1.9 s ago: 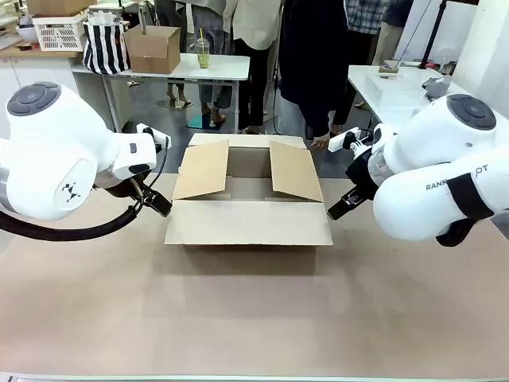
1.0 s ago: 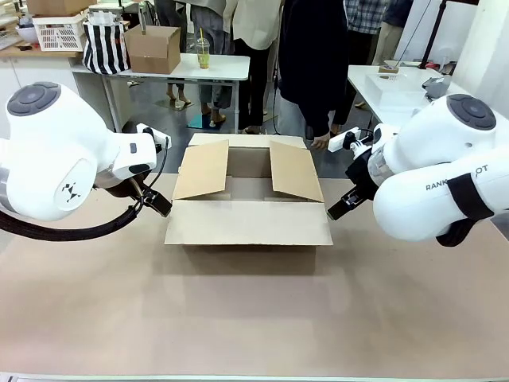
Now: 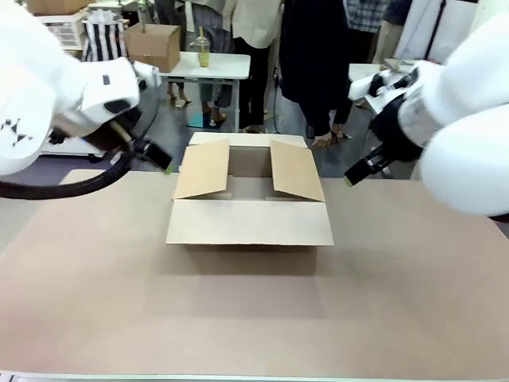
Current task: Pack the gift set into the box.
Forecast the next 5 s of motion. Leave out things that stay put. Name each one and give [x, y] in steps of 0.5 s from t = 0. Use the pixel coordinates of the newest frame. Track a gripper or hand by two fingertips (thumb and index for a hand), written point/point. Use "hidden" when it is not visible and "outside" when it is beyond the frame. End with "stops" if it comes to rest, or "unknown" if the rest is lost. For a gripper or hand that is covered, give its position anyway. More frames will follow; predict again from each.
gray CAMPUS pouch: hidden hidden hidden [436, 88] [436, 88] [436, 88] [436, 87] [431, 51] [404, 62] [397, 80] [399, 84]
hand on the left: [313, 144]/[318, 148] [313, 145]/[318, 149] [313, 145]/[318, 149] [311, 146]/[317, 150] [311, 146]/[316, 150] [305, 144]/[308, 149] [302, 140]/[305, 145] [304, 141]/[307, 146] [327, 146]/[333, 150] [366, 112]/[364, 120] [413, 108]/[423, 109]
hand on the right: outside outside outside outside outside [382, 56]/[390, 56] [419, 82]/[431, 80] [419, 46]/[427, 42] [399, 50]/[404, 47] [397, 67]/[403, 65] [405, 68]/[410, 65]
robot's left gripper: [169, 167]/[136, 151] [173, 169]/[140, 154] [148, 101]/[136, 112] [84, 68]/[87, 94] [86, 65]/[89, 93] [84, 68]/[87, 94] [85, 75]/[86, 101] [208, 104]/[185, 116] [241, 147]/[210, 137] [247, 172]/[215, 162] [236, 169]/[205, 158]
robot's right gripper: [378, 160]/[345, 178] [373, 158]/[340, 172] [408, 110]/[400, 85] [432, 115]/[456, 77] [448, 101]/[478, 58] [449, 104]/[477, 62] stops

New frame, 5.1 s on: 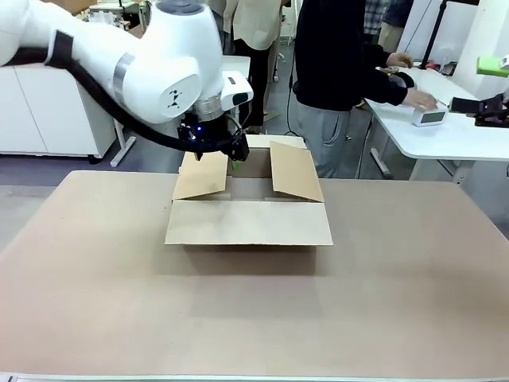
white digital clock: [430, 116] hidden hidden hidden hidden [383, 84] [383, 84] hidden hidden hidden hidden
hand on the left: [422, 109]/[437, 107] [412, 98]/[420, 99] [401, 86]/[403, 90] [393, 78]/[390, 84] [402, 82]/[403, 86] [438, 84]/[451, 72] [429, 92]/[437, 97] outside outside outside outside
hand on the right: [406, 67]/[412, 64] [398, 65]/[404, 63] [390, 63]/[396, 62] [384, 63]/[390, 62] [385, 71]/[391, 70] outside outside outside outside outside outside
robot's left gripper: [236, 168]/[202, 158] [247, 170]/[213, 161] [228, 174]/[195, 165] [214, 161]/[181, 149] [190, 138]/[154, 124] [161, 135]/[121, 129] [158, 153]/[121, 155] [158, 167]/[125, 170] stops
robot's right gripper: [449, 104]/[477, 63] [449, 104]/[477, 63] [449, 104]/[477, 63] [449, 104]/[477, 63] [450, 104]/[477, 63] [450, 104]/[477, 63] [450, 104]/[477, 63] [450, 104]/[477, 63] [450, 104]/[477, 63] [373, 107]/[358, 77] [318, 118]/[286, 104]

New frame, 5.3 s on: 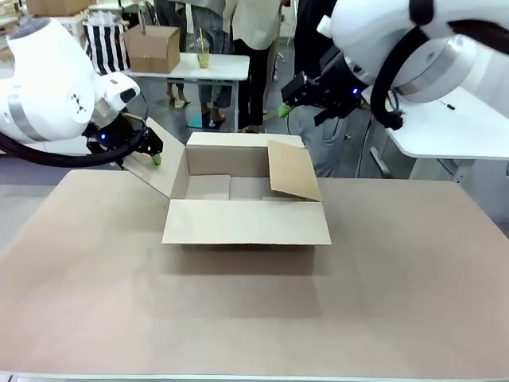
white plastic basket: [393, 90] [393, 90] hidden [393, 90] hidden hidden hidden hidden hidden hidden [382, 91]
hand on the right: outside outside outside outside outside outside outside outside [344, 122]/[350, 122] outside [375, 103]/[382, 102]
robot's right gripper: [318, 118]/[286, 104] [317, 121]/[285, 108] [320, 132]/[284, 125] [328, 138]/[290, 140] [314, 170]/[281, 175] [264, 154]/[233, 154] [272, 167]/[242, 169] [263, 142]/[231, 144] [292, 155]/[258, 159] [305, 159]/[273, 165] [327, 145]/[292, 154]

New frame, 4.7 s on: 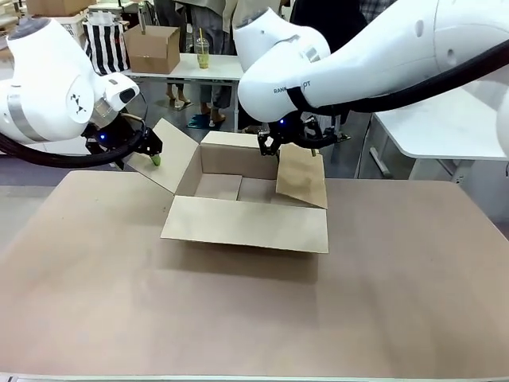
white plastic basket: hidden [382, 91] [356, 96] [325, 98] [293, 100] [274, 97] [260, 135] [256, 177] [257, 186] stops
gray CAMPUS pouch: hidden hidden hidden hidden [282, 101] [276, 97] [262, 132] [259, 182] [259, 194] stops
yellow highlighter: hidden hidden hidden hidden [246, 99] hidden hidden [212, 184] stops
hand on the left: outside outside outside outside [240, 88]/[237, 99] [232, 83]/[226, 93] [212, 114]/[202, 117] [209, 158]/[198, 164] outside outside outside
hand on the right: outside [375, 103]/[382, 102] [356, 98]/[362, 101] [340, 94]/[345, 99] [324, 89]/[329, 97] [318, 83]/[321, 93] [319, 119]/[325, 129] [309, 155]/[320, 172] outside outside outside
robot's right gripper: [313, 156]/[280, 163] [333, 142]/[298, 151] [361, 146]/[322, 152] [391, 177]/[352, 167] stops

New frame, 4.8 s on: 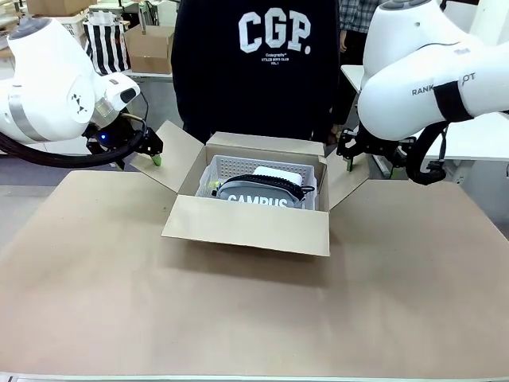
hand on the left: outside outside outside outside outside outside outside [216, 156]/[188, 169] [183, 163]/[186, 179] [199, 168]/[203, 185] [226, 166]/[217, 181]
hand on the right: outside outside outside outside outside outside outside [289, 156]/[295, 166] [281, 154]/[289, 165] [278, 153]/[285, 166] [277, 154]/[284, 166]
robot's left gripper: [158, 163]/[124, 167] [158, 163]/[124, 167] [158, 164]/[124, 167] [178, 126]/[147, 135] [58, 122]/[65, 155] [69, 127]/[72, 158] [63, 126]/[66, 157] stops
robot's right gripper: [391, 177]/[351, 169] [391, 177]/[351, 169] [391, 177]/[351, 169] [416, 159]/[366, 143] [429, 174]/[377, 145] [429, 174]/[377, 145] [429, 174]/[377, 145] [432, 177]/[380, 145] [431, 183]/[379, 151] [429, 175]/[376, 146] [430, 175]/[377, 146]

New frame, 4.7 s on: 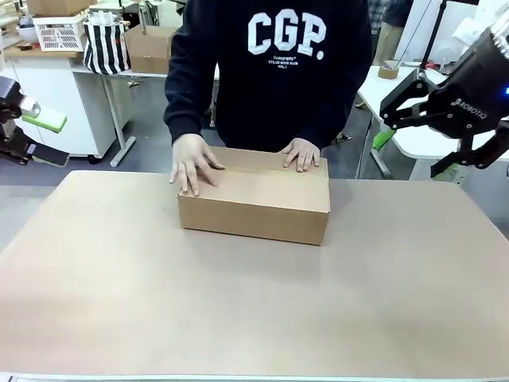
brown cardboard box: [254, 196] [253, 201] [251, 205] [249, 213] [250, 230] stops
hand on the left: [224, 168]/[216, 185] [228, 165]/[217, 179] [233, 163]/[217, 172] [236, 164]/[217, 169] [233, 178]/[212, 181] stops
hand on the right: [279, 153]/[285, 166] [275, 155]/[284, 167] [271, 158]/[282, 167] [267, 163]/[281, 170] [266, 177]/[282, 185] stops
robot's left gripper: [63, 127]/[66, 158] [63, 126]/[67, 158] [62, 125]/[67, 157] [62, 125]/[67, 157] [62, 125]/[67, 157] [62, 125]/[67, 157] [62, 125]/[67, 157] [110, 150]/[111, 155] [174, 126]/[173, 101] [160, 114]/[163, 95] [168, 125]/[170, 109]
robot's right gripper: [430, 175]/[377, 146] [430, 175]/[377, 146] [430, 175]/[377, 146] [430, 175]/[377, 146] [430, 175]/[377, 146] [430, 175]/[377, 146] [430, 175]/[377, 146] [425, 157]/[379, 154] [399, 133]/[387, 150] [373, 120]/[390, 153] [363, 99]/[384, 135]

